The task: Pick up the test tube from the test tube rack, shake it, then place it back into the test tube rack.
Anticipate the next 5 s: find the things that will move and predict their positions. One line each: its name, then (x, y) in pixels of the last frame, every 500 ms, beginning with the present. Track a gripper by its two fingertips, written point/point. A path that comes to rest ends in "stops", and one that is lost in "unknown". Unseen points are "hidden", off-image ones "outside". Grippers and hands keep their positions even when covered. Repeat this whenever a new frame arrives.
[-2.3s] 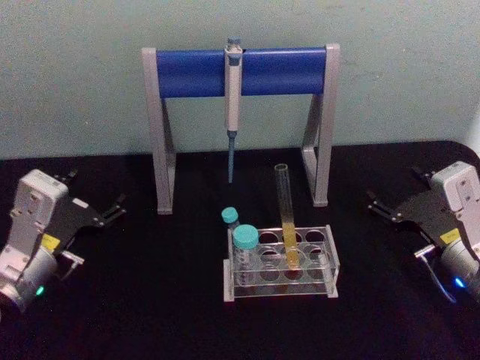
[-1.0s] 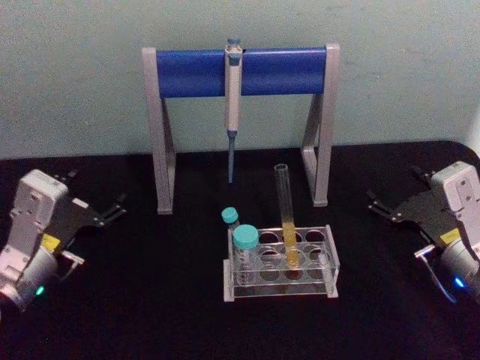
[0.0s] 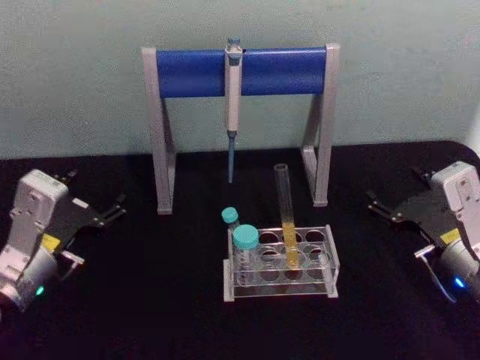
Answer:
robot's right gripper: (372, 192)/(415, 169) (374, 182)/(418, 159) (348, 175)/(390, 148) (303, 183)/(337, 153) (277, 194)/(308, 164) (270, 201)/(299, 171) (270, 199)/(299, 171) (271, 198)/(299, 171) (277, 191)/(292, 177) (282, 188)/(289, 181) (282, 188)/(289, 181)

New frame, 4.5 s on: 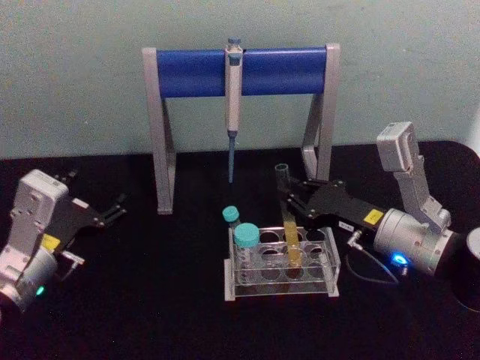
glass test tube with yellow liquid: (288, 215) (288, 215) (295, 188) (303, 161) (313, 157) (326, 168) (338, 179) (328, 179) (311, 176) (305, 178) (343, 172)
robot's right gripper: (282, 188)/(289, 181) (282, 188)/(289, 181) (292, 167)/(300, 160) (310, 127)/(318, 120) (295, 125)/(303, 118) (284, 144)/(291, 135) (334, 159)/(342, 150) (342, 131)/(351, 123) (305, 127)/(312, 120) (309, 151)/(315, 142) (350, 147)/(358, 139)

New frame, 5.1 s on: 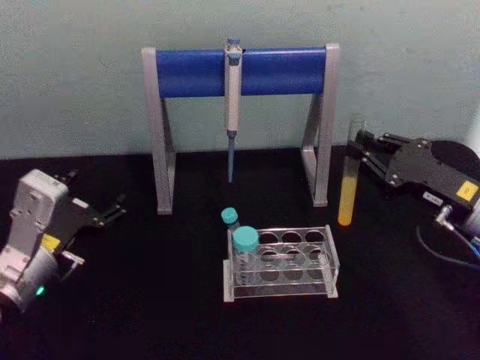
glass test tube with yellow liquid: (352, 169) (323, 157) (321, 160) (319, 164) (317, 166) (308, 175) (299, 184) (295, 192) (292, 198) (289, 207) (288, 213)
robot's right gripper: (353, 141)/(361, 133) (322, 130)/(329, 122) (303, 144)/(309, 135) (339, 143)/(347, 135) (318, 138)/(326, 130) (307, 148)/(314, 140) (300, 156)/(307, 148) (295, 163)/(301, 156) (291, 169)/(297, 162) (287, 180)/(293, 172) (285, 186)/(291, 179)

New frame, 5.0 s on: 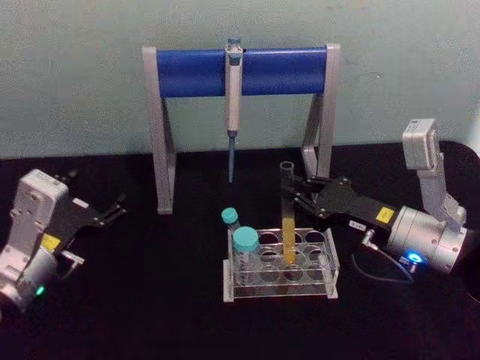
robot's right gripper: (285, 186)/(291, 179) (285, 191)/(291, 183) (286, 192)/(292, 185) (286, 192)/(292, 184) (280, 196)/(295, 179) (276, 204)/(301, 173) (315, 149)/(355, 122) (355, 180)/(402, 161) (356, 188)/(401, 171) stops

